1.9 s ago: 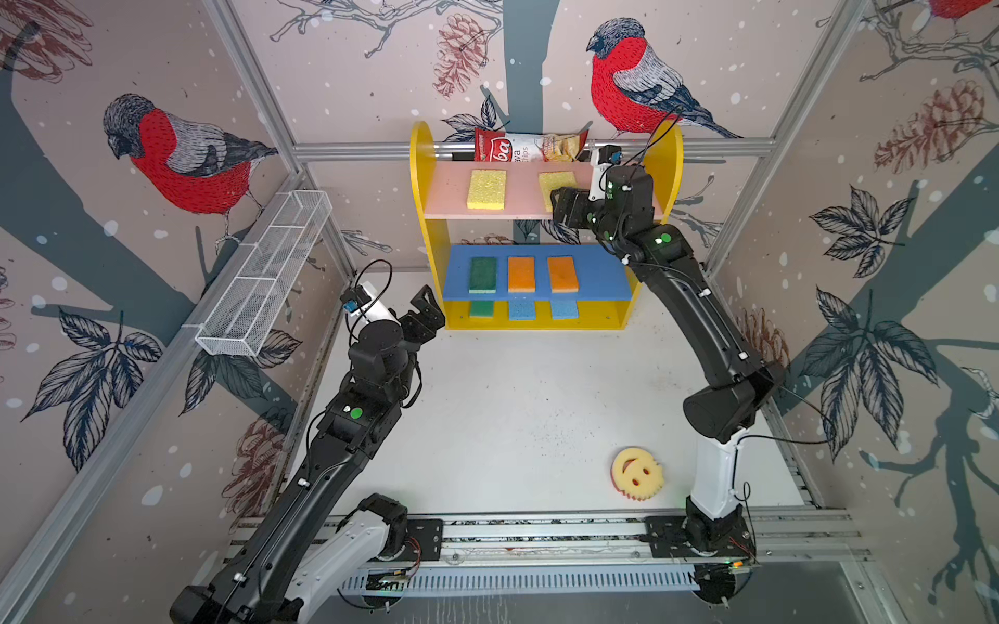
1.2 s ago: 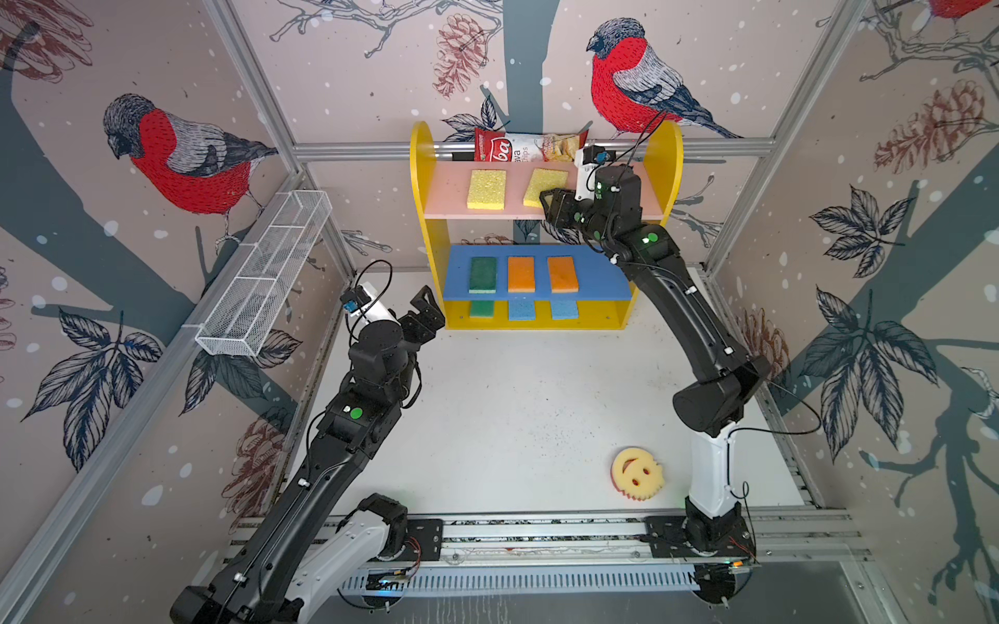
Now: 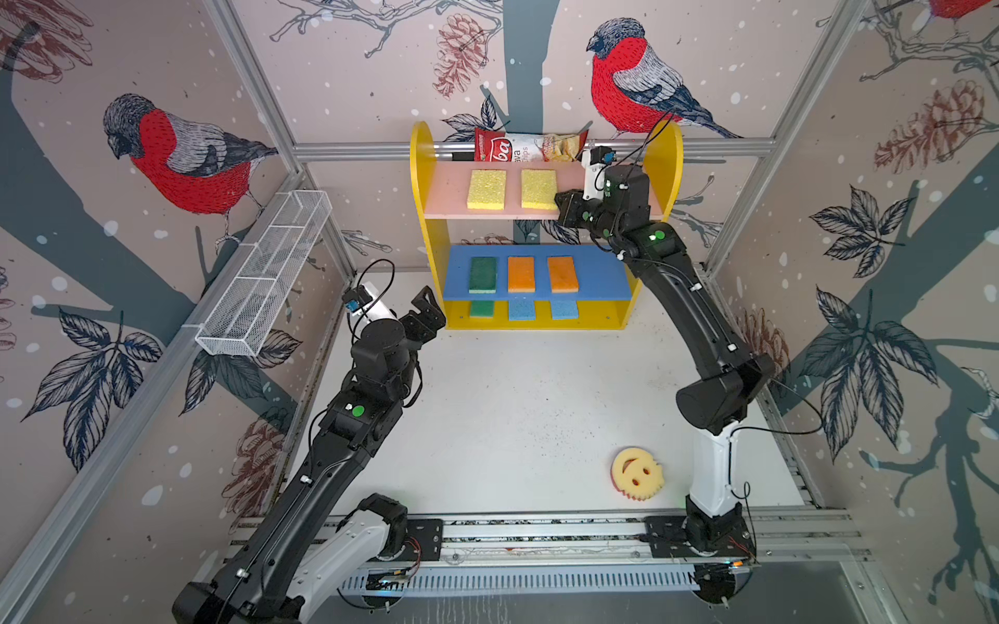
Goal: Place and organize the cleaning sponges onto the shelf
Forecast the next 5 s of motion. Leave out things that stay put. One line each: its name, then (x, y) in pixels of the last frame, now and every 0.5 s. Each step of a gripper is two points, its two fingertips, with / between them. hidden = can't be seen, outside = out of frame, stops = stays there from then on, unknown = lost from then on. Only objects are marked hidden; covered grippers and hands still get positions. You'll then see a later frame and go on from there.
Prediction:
robot's left gripper: (394, 310)/(428, 289) (395, 309)/(429, 288) (397, 309)/(432, 288) (398, 309)/(433, 288) (399, 309)/(433, 288) (398, 309)/(433, 288) (397, 309)/(432, 288) (403, 310)/(437, 291) (509, 358)/(543, 363) (588, 396)/(621, 418) (597, 432)/(621, 458)
robot's right gripper: (554, 197)/(558, 198) (551, 194)/(560, 196) (541, 196)/(552, 197) (548, 196)/(551, 197) (555, 196)/(559, 197) (550, 195)/(559, 197) (547, 196)/(558, 197) (568, 205)/(588, 208) (627, 274)/(652, 283) (653, 295)/(684, 315) (668, 307)/(696, 330)

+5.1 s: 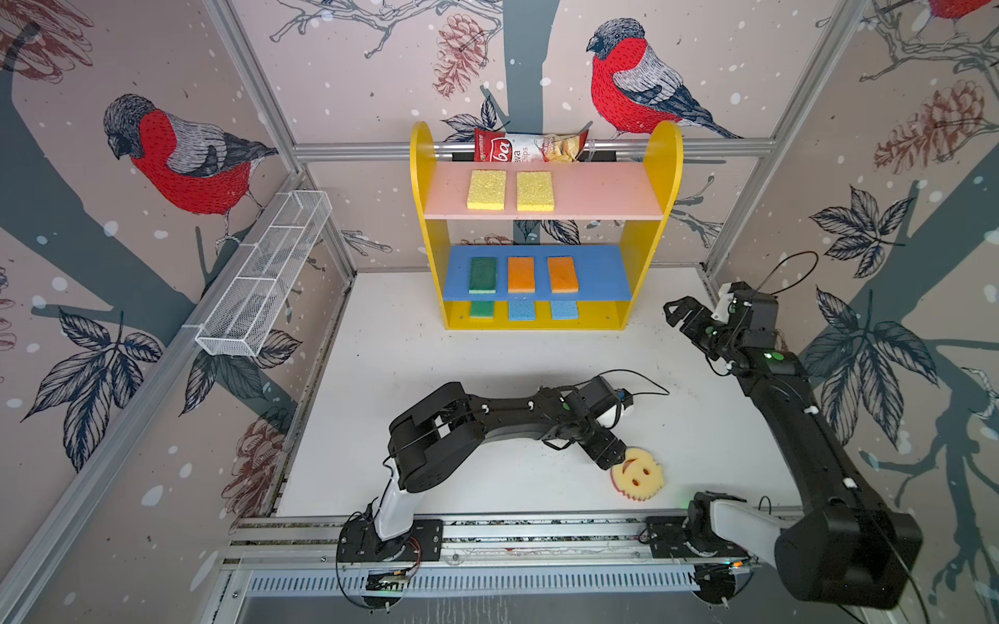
round smiley sponge: (637, 473) (637, 470) (606, 429) (577, 403) (570, 394) (573, 388) (579, 391) (577, 382) (567, 364) (562, 360) (560, 356)
robot's left gripper: (600, 435)/(624, 461) (623, 452)/(630, 460) (597, 415)/(598, 416) (555, 395)/(556, 396) (566, 387)/(568, 388) (558, 381)/(560, 381) (568, 389)/(570, 389) (560, 375)/(561, 376) (555, 357)/(557, 357) (547, 352)/(549, 353) (546, 351)/(547, 351)
robot's right gripper: (666, 306)/(694, 329) (659, 307)/(684, 330) (633, 313)/(664, 331) (597, 342)/(626, 351) (608, 326)/(630, 337) (572, 330)/(597, 339) (594, 298)/(616, 314) (634, 327)/(657, 346) (566, 359)/(589, 367) (567, 352)/(587, 361) (575, 353)/(580, 356)

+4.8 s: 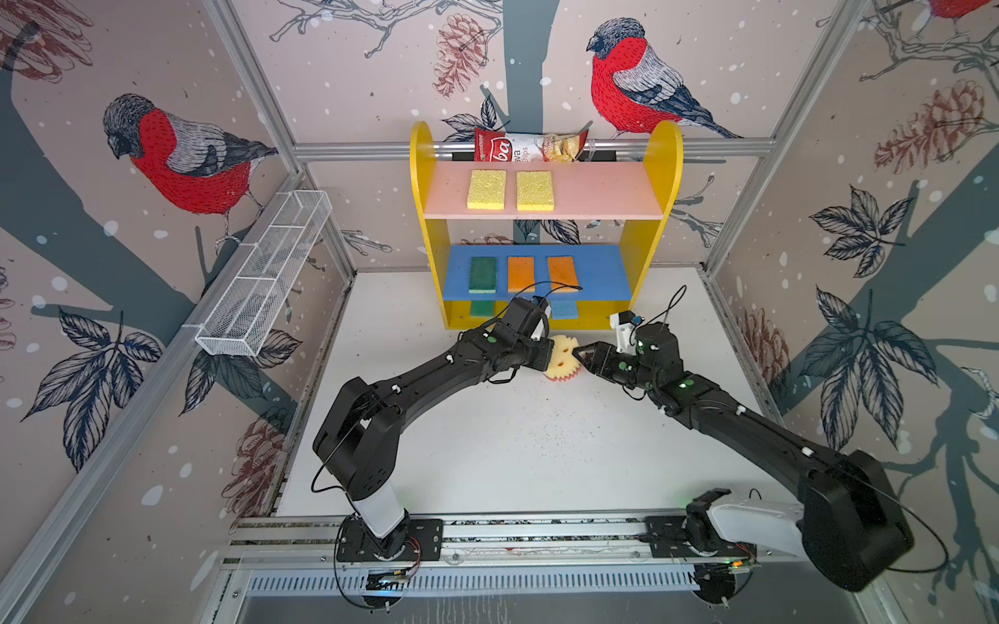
round smiley sponge: (560, 357) (560, 354) (557, 325) (550, 314) (560, 298) (585, 260) (582, 241) (538, 259) (510, 281) (503, 285) (487, 284)
robot's left gripper: (547, 351)/(548, 352) (533, 345)/(554, 350) (492, 329)/(532, 334) (445, 335)/(487, 333) (425, 319)/(468, 311) (410, 317)/(456, 306) (404, 316)/(450, 305) (443, 290)/(485, 291) (468, 279)/(499, 286) (489, 283)/(490, 283) (471, 282)/(474, 283)
robot's right gripper: (573, 352)/(584, 357) (576, 350)/(577, 351) (579, 319)/(580, 319) (567, 310)/(568, 310) (579, 295)/(581, 295) (613, 254)/(615, 254) (620, 220)/(621, 221) (563, 240)/(564, 240) (526, 270)/(527, 269) (519, 272)/(524, 265) (552, 207)/(574, 204)

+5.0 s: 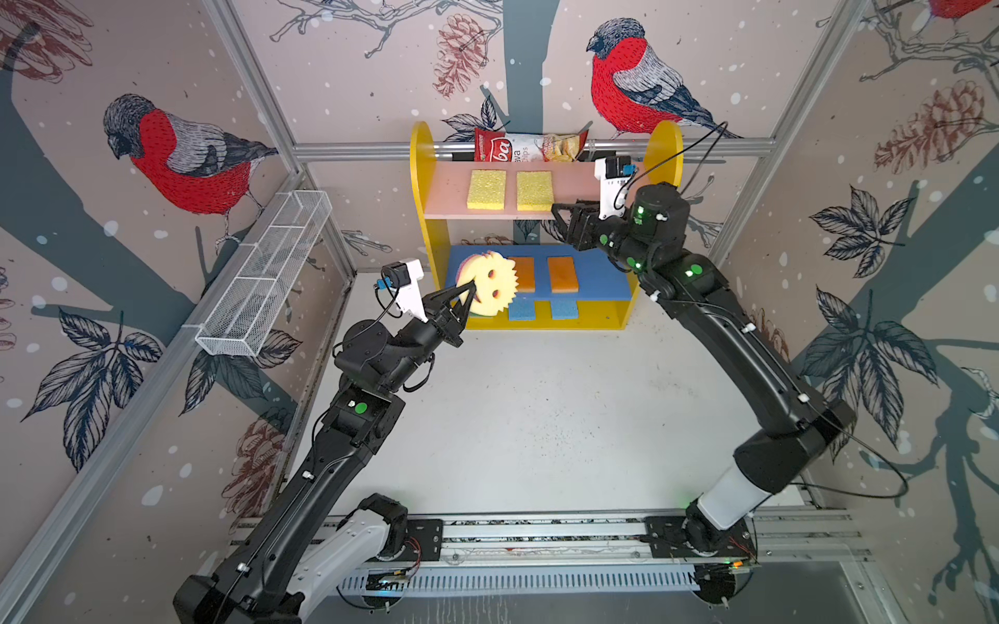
round smiley sponge: (487, 284) (459, 289) (453, 292) (451, 293) stops
robot's left gripper: (471, 282)/(474, 283) (444, 289)/(448, 290) (439, 293)/(442, 293) (436, 293)/(440, 293) stops
robot's right gripper: (552, 207)/(574, 204) (549, 197)/(571, 195) (549, 195)/(566, 195) (547, 194)/(558, 194) (549, 194)/(554, 194) (550, 195)/(551, 195) (562, 196)/(562, 196) stops

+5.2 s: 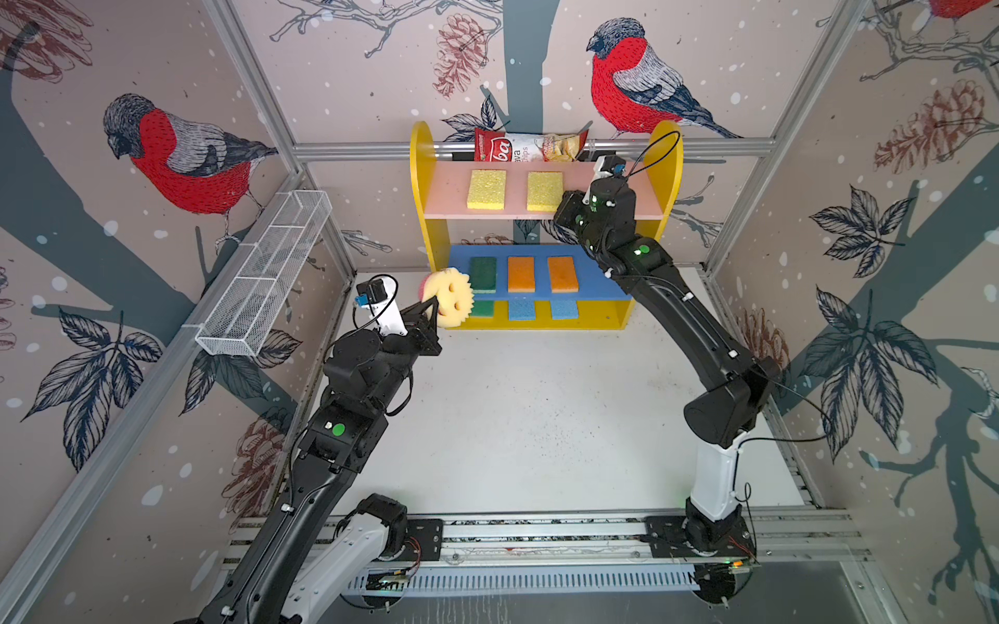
round smiley sponge: (446, 298) (446, 298) (447, 298) (449, 298) (450, 298) (453, 297) (470, 295) (487, 292) (497, 294) (507, 297) (507, 295)
robot's left gripper: (433, 298)/(436, 298) (433, 298)/(437, 298) (433, 298)/(436, 298) (435, 299)/(439, 299) (436, 298)/(439, 298) (435, 298)/(439, 298) (438, 298)/(442, 297) (467, 288)/(470, 289) (487, 285)/(489, 286) stops
robot's right gripper: (564, 193)/(567, 195) (566, 191)/(573, 194) (579, 199)/(580, 200) (564, 207)/(564, 207) (558, 203)/(559, 203) (559, 202)/(559, 202) (559, 211)/(560, 211) (525, 251)/(545, 247) (512, 266)/(526, 250) (534, 282)/(533, 262) (555, 289)/(548, 268)

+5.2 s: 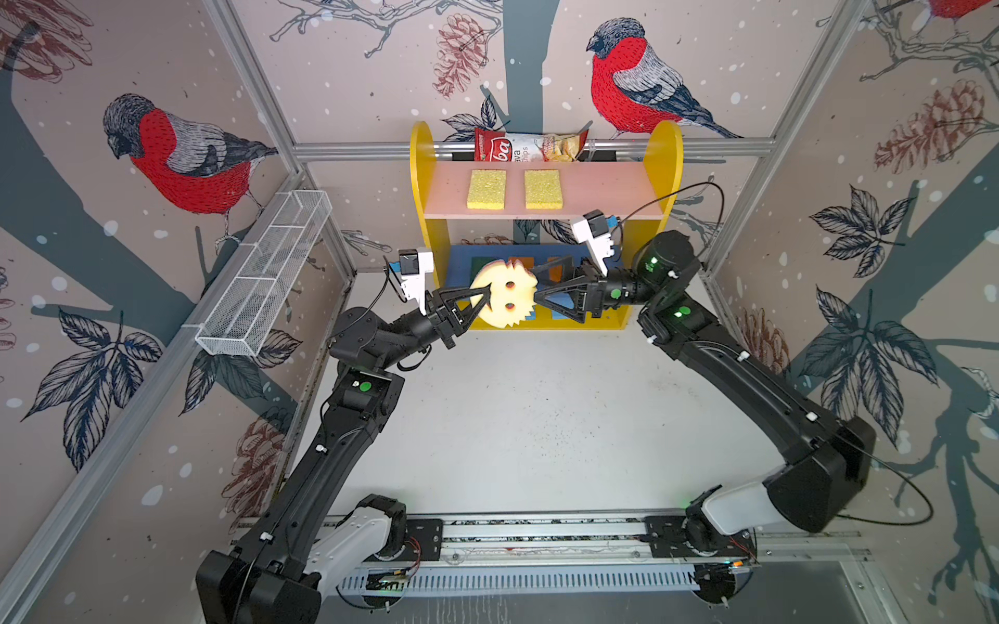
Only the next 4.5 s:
round smiley sponge: (504, 293) (503, 292) (536, 254) (575, 197) (594, 172) (599, 177) (602, 182) (604, 186) stops
robot's left gripper: (490, 288)/(491, 289) (488, 286)/(489, 288) (430, 266)/(460, 272) (413, 273)/(449, 272) (416, 277)/(451, 275) stops
robot's right gripper: (535, 295)/(528, 274) (518, 284)/(517, 282) (547, 253)/(547, 252) (589, 195)/(591, 196) (612, 169)/(614, 170) (607, 182)/(611, 184) (608, 186)/(619, 196) (612, 183)/(628, 198) stops

